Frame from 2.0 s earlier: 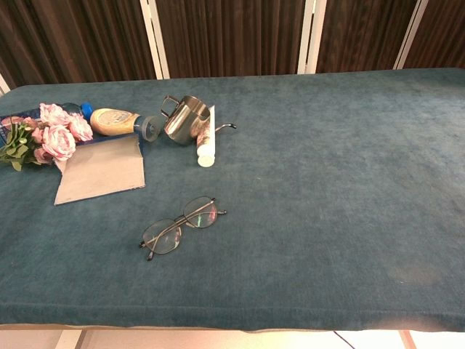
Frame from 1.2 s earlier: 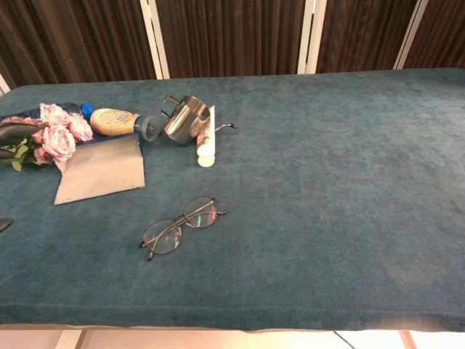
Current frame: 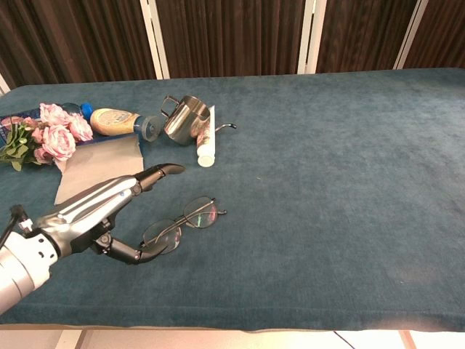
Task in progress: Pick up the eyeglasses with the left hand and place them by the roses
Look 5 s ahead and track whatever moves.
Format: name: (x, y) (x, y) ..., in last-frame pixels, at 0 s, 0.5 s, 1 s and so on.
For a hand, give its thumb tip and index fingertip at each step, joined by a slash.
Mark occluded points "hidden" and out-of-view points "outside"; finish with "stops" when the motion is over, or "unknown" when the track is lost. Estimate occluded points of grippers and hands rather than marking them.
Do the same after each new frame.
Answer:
wire-frame eyeglasses: (182, 225) (182, 225) (182, 225) (176, 218) (175, 216) (175, 216) (174, 219) (166, 199) (131, 163) (110, 151) (101, 153)
left robot hand: (166, 246)/(184, 169) (179, 251)/(194, 180) (182, 250)/(195, 182) (164, 232)/(171, 168) (163, 224)/(172, 180) (176, 218)/(184, 201) (174, 215)/(178, 208) (165, 196)/(168, 191) (130, 160)/(131, 155) (109, 147)/(108, 142) (100, 149)/(99, 144)

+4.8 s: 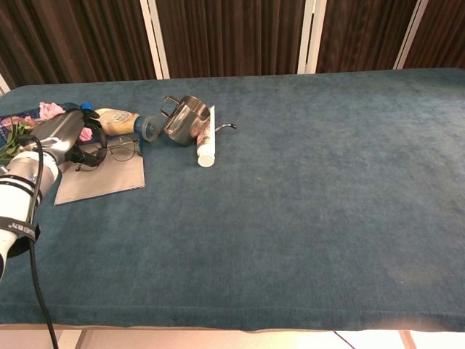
wire-frame eyeglasses: (106, 153) (94, 152) (94, 154) (93, 152) (94, 153) stops
pink rose bouquet: (44, 135) (37, 134) stops
left robot hand: (105, 149)/(104, 145) (93, 148)/(92, 143) (93, 151)/(93, 146) (91, 148)/(90, 143) (91, 148)/(91, 140) (102, 144)/(102, 117) (104, 165)/(109, 132) (99, 193)/(110, 165) (99, 199)/(108, 170) (97, 196)/(105, 174) (94, 198)/(103, 174)

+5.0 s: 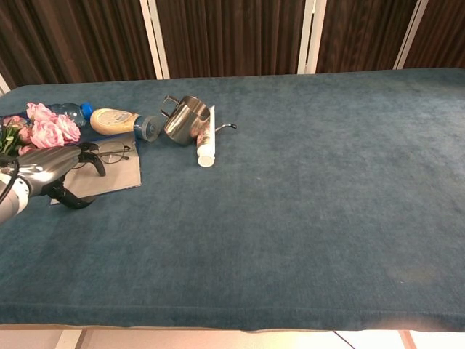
blue folding glasses case: (97, 167) (92, 163) (89, 157) (90, 153) (92, 155) (93, 157) (86, 167) (93, 174) (97, 178) (99, 180) (99, 181)
left robot hand: (94, 198)/(103, 174) (87, 194)/(97, 173) (80, 186)/(92, 171) (81, 174)/(85, 166) (84, 168)/(86, 156) (80, 161)/(83, 148) (66, 160)/(71, 148) (78, 164)/(83, 150) (86, 165)/(91, 152) (87, 160)/(98, 150) (87, 157)/(102, 124)

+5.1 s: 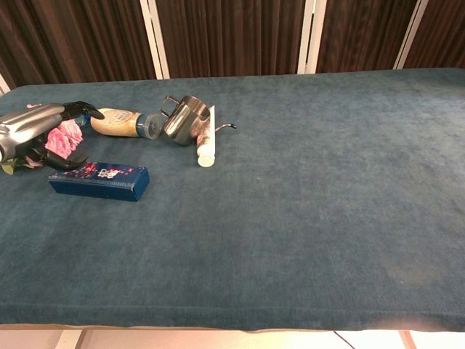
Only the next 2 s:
left robot hand: (86, 156)/(103, 117) (87, 177)/(105, 145) (90, 186)/(105, 161) (84, 179)/(104, 130) outside

